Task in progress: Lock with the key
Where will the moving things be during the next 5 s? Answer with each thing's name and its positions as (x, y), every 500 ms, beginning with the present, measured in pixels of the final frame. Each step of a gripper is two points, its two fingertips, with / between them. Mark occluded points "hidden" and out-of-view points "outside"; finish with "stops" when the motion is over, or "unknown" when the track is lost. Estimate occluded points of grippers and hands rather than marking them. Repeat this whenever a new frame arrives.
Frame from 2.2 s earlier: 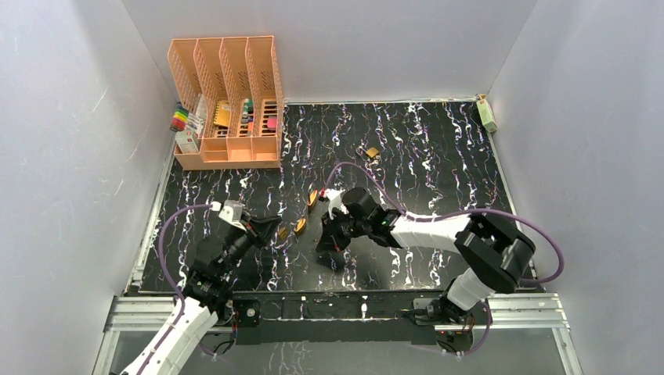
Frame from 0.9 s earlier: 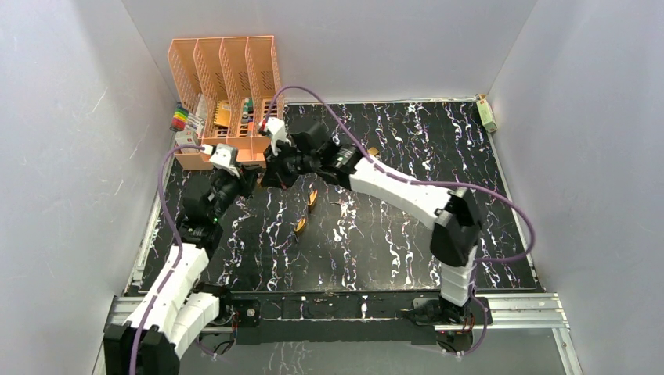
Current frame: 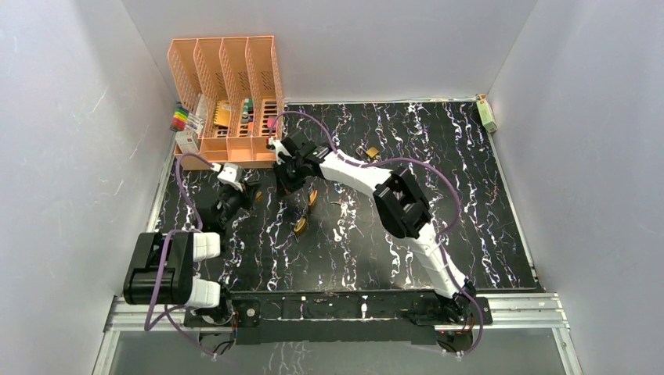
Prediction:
small brass padlock: (257, 195) (262, 190) (268, 182) (275, 179) hidden (274, 180) stops
larger brass padlock with steel shackle: (370, 152) (370, 152) (370, 152) (370, 152) hidden hidden (370, 152) hidden hidden hidden (342, 147)
robot's left gripper: (258, 181)/(259, 182) (261, 174)/(262, 175) (270, 167)/(271, 167) (274, 164)/(277, 165) (260, 144)/(281, 152) (237, 103)/(265, 111) (248, 120)/(273, 126) (245, 116)/(271, 125) (244, 115)/(270, 125) (269, 123)/(284, 138) (309, 138)/(307, 155)
robot's right gripper: (277, 198)/(277, 198) (278, 200)/(278, 200) (287, 189)/(287, 189) (289, 191)/(292, 190) (315, 148)/(331, 146) (356, 162)/(378, 154) (366, 154)/(383, 144) (365, 156)/(378, 148) (366, 155)/(374, 151) (352, 138)/(358, 134) (343, 160)/(343, 157)

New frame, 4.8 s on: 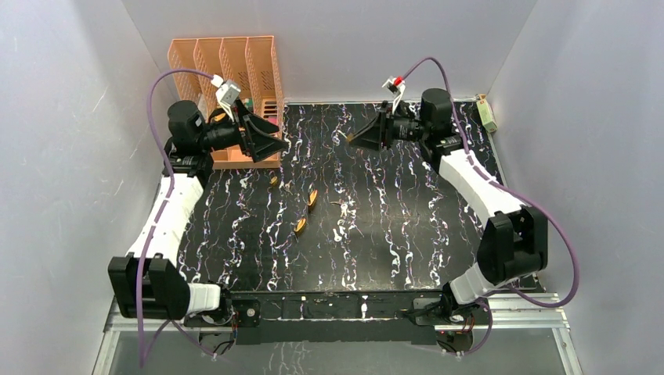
larger brass padlock with steel shackle: (349, 138) (334, 159) (327, 157) (327, 151) (326, 142) (325, 133) (324, 125) (328, 129) (323, 131) (319, 129) (317, 126)
robot's left gripper: (279, 128)/(288, 143) (317, 142)/(314, 157) (321, 147)/(320, 158) (321, 152)/(321, 153) (319, 130)/(319, 131) (316, 121)/(316, 123) (317, 124)/(317, 125) (315, 123)/(316, 128) (296, 113)/(297, 130) (304, 124)/(303, 136) (305, 128)/(306, 131)
robot's right gripper: (349, 141)/(353, 137) (338, 162)/(338, 160) (331, 160)/(330, 157) (330, 155)/(328, 151) (335, 130)/(342, 105) (323, 147)/(335, 121) (323, 144)/(329, 123) (320, 133)/(320, 131) (325, 136)/(325, 134) (320, 135)/(320, 133) (317, 133)/(317, 131)

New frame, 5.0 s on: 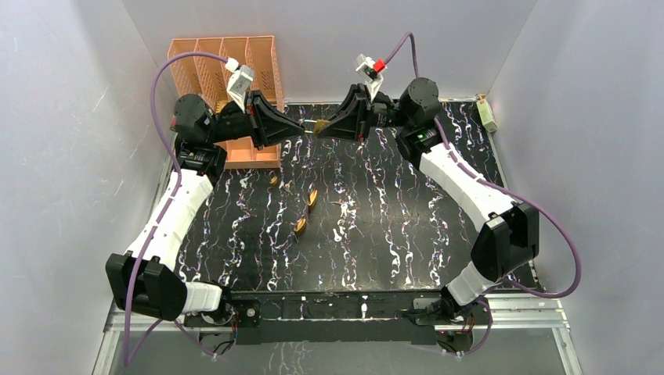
robot's left gripper: (305, 128)/(305, 129) (311, 127)/(311, 128) (316, 123)/(317, 127) (316, 120)/(323, 136) (320, 132)/(321, 134) (321, 129)/(323, 145) (316, 129)/(317, 149) (315, 152)/(307, 174) (304, 138)/(304, 159) (301, 124)/(306, 144) (307, 129)/(308, 136)
robot's right gripper: (315, 132)/(315, 130) (314, 127)/(313, 126) (311, 124)/(310, 122) (315, 133)/(314, 130) (313, 133)/(312, 131) (316, 142)/(315, 140) (313, 146)/(312, 144) (311, 138)/(311, 136) (314, 124)/(314, 122) (312, 129)/(312, 127) (312, 134)/(311, 132)

